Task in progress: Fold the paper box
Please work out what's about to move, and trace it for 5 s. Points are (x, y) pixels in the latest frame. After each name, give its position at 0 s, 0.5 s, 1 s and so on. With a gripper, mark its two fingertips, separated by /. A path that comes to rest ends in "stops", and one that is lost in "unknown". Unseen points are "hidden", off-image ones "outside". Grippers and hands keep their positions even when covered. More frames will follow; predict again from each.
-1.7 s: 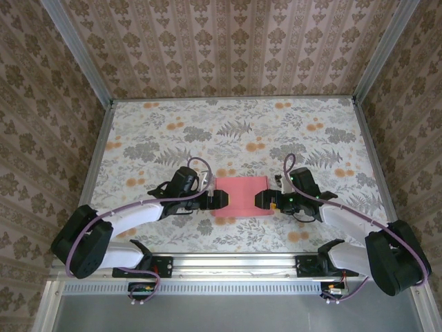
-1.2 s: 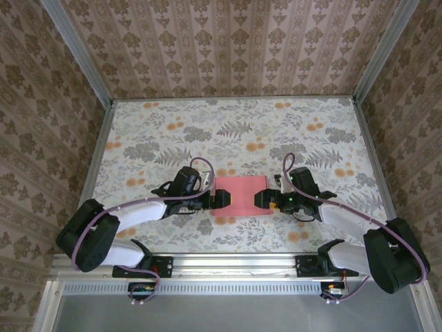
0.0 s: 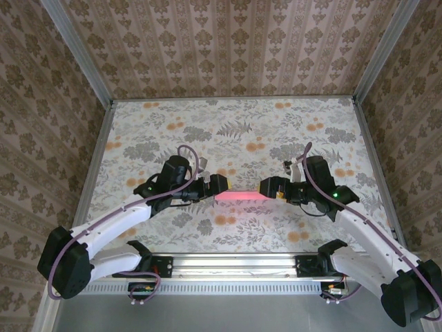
robot's left gripper: (214, 192)/(229, 186) (213, 195)/(229, 186) (211, 194)/(227, 184) (200, 184)/(215, 183) (203, 184)/(210, 187) (207, 185)/(212, 188) (208, 183)/(213, 185) (210, 184)/(212, 185) (213, 184)/(213, 184) (215, 185)/(215, 185) (215, 188)/(216, 188)
robot's right gripper: (258, 189)/(274, 194) (258, 188)/(273, 194) (258, 188)/(273, 195) (269, 188)/(281, 189) (274, 188)/(281, 187) (274, 189)/(279, 188) (274, 189)/(278, 189) (274, 189)/(277, 189) (273, 189)/(275, 188) (271, 190)/(272, 190) (271, 191)/(272, 191)

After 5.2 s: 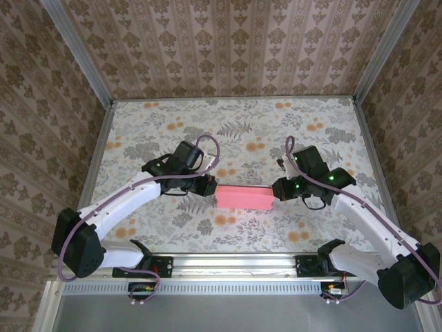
robot's left gripper: (215, 189)/(215, 189) (215, 189)/(215, 189) (215, 190)/(215, 190) (215, 190)/(215, 190) (214, 192)/(214, 192) (214, 192)/(214, 192) (215, 193)/(215, 193) (216, 194)/(216, 194) (215, 194)/(215, 194) (214, 190)/(217, 191) (223, 189)/(224, 189)
robot's right gripper: (273, 191)/(274, 191) (275, 191)/(276, 191) (276, 192)/(277, 192) (276, 192)/(277, 192) (276, 195)/(279, 195) (275, 187)/(278, 186) (270, 188)/(272, 187) (270, 187)/(272, 187) (268, 180)/(270, 180) (270, 185)/(271, 185) (270, 186)/(271, 186)

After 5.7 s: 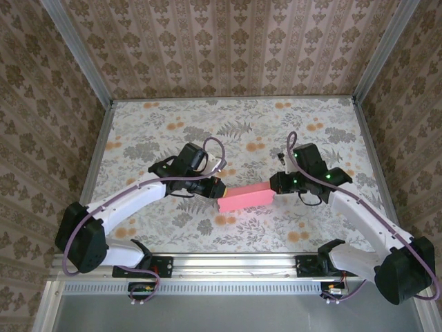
pink paper box: (246, 196) (246, 196) (246, 196) (247, 196) (247, 196) (247, 196) (248, 198) (253, 193) (268, 177) (275, 169) (274, 171)
robot's left gripper: (225, 193)/(225, 193) (225, 193)/(225, 193) (226, 192)/(226, 192) (219, 176)/(230, 183) (198, 174)/(213, 187) (197, 180)/(212, 192) (197, 180)/(212, 192) (196, 179)/(211, 192) (197, 180)/(212, 193) (199, 181)/(214, 195) (200, 183)/(215, 197)
robot's right gripper: (270, 184)/(271, 183) (269, 183)/(270, 183) (270, 185)/(271, 185) (257, 180)/(270, 171) (241, 191)/(253, 172) (240, 203)/(247, 186) (241, 204)/(246, 190) (246, 200)/(249, 193) (269, 171)/(273, 166) (275, 164)/(279, 159) (272, 169)/(277, 163)

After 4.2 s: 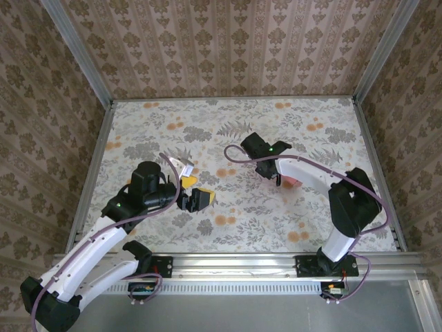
robot's left gripper: (197, 180)/(212, 193) (199, 182)/(214, 196) (200, 182)/(215, 197) (200, 183)/(215, 197) (201, 183)/(215, 197) (200, 183)/(215, 197) (185, 181)/(204, 194) (165, 168)/(189, 176) (137, 165)/(162, 164) (136, 162)/(160, 162) (134, 156)/(158, 156)
robot's right gripper: (273, 166)/(277, 161) (275, 168)/(279, 163) (270, 171)/(276, 163) (263, 178)/(271, 167) (260, 184)/(268, 172) (257, 189)/(267, 177) (250, 184)/(263, 172) (248, 180)/(270, 167) (262, 177)/(287, 168) (274, 178)/(300, 173) (296, 163)/(322, 166)

